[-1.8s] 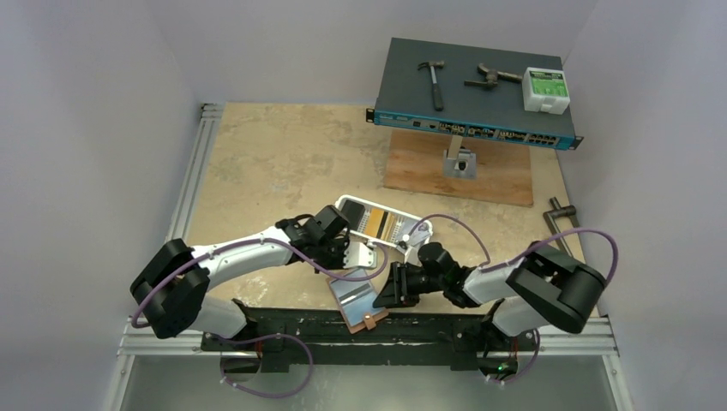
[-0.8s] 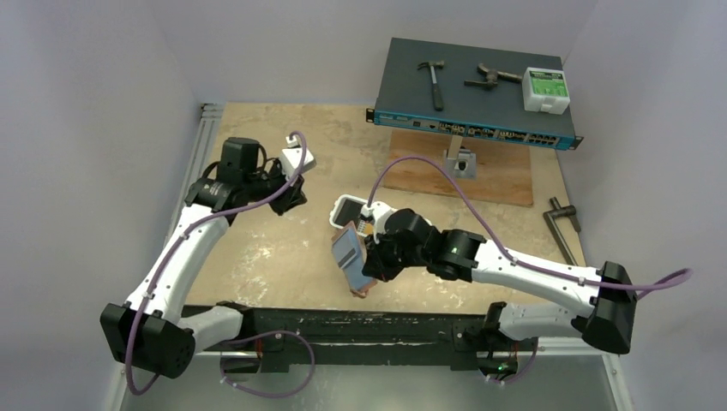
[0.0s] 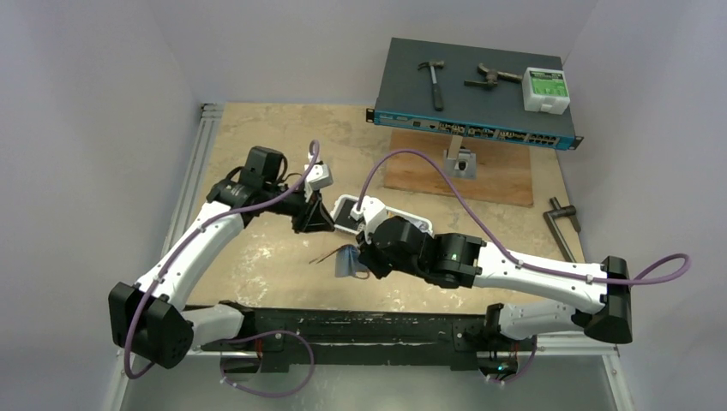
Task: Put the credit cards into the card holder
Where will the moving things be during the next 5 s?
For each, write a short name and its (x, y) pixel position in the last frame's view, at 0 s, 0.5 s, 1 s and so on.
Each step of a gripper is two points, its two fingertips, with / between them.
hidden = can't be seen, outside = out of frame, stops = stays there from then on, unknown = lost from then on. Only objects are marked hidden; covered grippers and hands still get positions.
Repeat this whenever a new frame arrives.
brown leather card holder: (344, 260) (337, 264) (331, 269) (320, 277) (322, 276) (321, 274) (319, 272) (321, 267) (325, 263) (333, 273) (341, 295)
robot's left gripper: (335, 224)/(335, 228) (330, 248)/(330, 254) (330, 236)/(325, 271) (329, 248)/(317, 284) (329, 259)/(325, 272) (332, 259)/(324, 281) (331, 267)/(330, 271) (335, 263)/(334, 267) (337, 258)/(336, 262) (322, 239)/(319, 270) (302, 231)/(303, 267)
robot's right gripper: (361, 256)/(362, 255) (352, 250)/(353, 249) (341, 263)/(342, 261) (336, 267)/(336, 265) (333, 269)/(333, 267) (329, 265)/(329, 263) (337, 264)/(341, 251) (343, 273)/(349, 243) (337, 264)/(339, 257) (343, 271)/(344, 268) (346, 289)/(348, 287)

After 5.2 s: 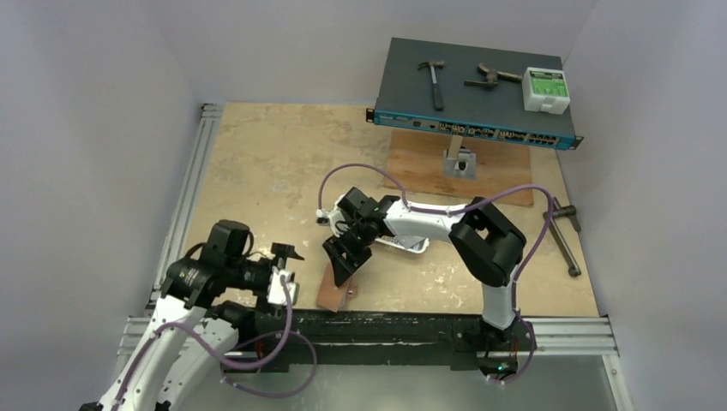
robot's left gripper: (304, 258)/(296, 299) (322, 277)/(301, 310) (333, 273)/(311, 303) (332, 276)/(312, 304) (333, 276)/(312, 302) (332, 281)/(308, 302) (333, 277)/(312, 296) (338, 263)/(318, 283) (334, 267)/(318, 281) (332, 270)/(318, 281) (330, 274)/(320, 281)
robot's right gripper: (338, 283)/(348, 274) (352, 266)/(375, 247) (363, 291)/(382, 274) (351, 298)/(369, 279) (355, 290)/(363, 281) (354, 279)/(357, 277) (362, 286)/(381, 273) (357, 287)/(372, 272) (352, 293)/(367, 278) (351, 284)/(364, 274) (349, 281)/(355, 276)

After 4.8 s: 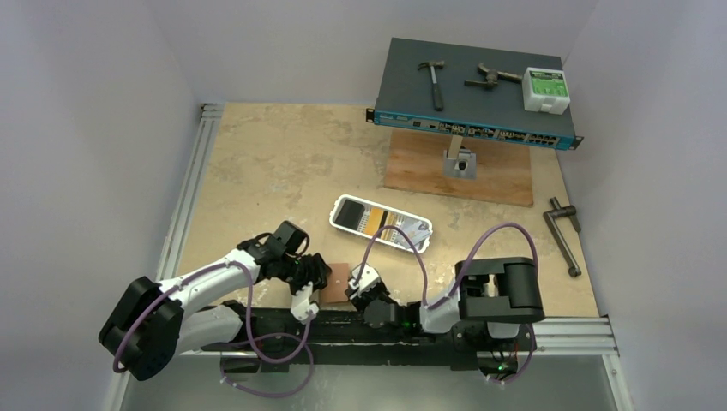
brown leather card holder: (335, 284) (336, 283) (343, 278) (346, 275) (349, 277) (345, 276) stops
robot's left gripper: (331, 272)/(319, 281) (328, 276)/(319, 282) (327, 278)/(317, 285) (324, 275)/(311, 284) (326, 236)/(316, 259) (324, 240)/(318, 264) (328, 267)/(322, 281) (331, 264)/(326, 272) (338, 257)/(334, 264) (336, 253)/(330, 264) (331, 244)/(328, 254)
robot's right gripper: (349, 283)/(360, 274) (352, 272)/(353, 270) (357, 261)/(359, 260) (359, 273)/(382, 266) (366, 269)/(372, 268) (363, 275)/(366, 274) (363, 280)/(365, 280) (352, 246)/(368, 241) (353, 262)/(371, 255) (345, 265)/(363, 258) (354, 269)/(368, 263)

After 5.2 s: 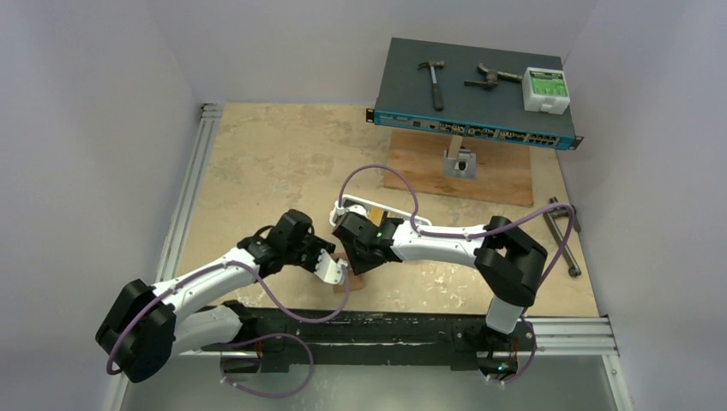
robot's left gripper: (325, 243)/(322, 254) (330, 256)/(324, 267) (335, 266)/(328, 276) (336, 272)/(329, 280) stops

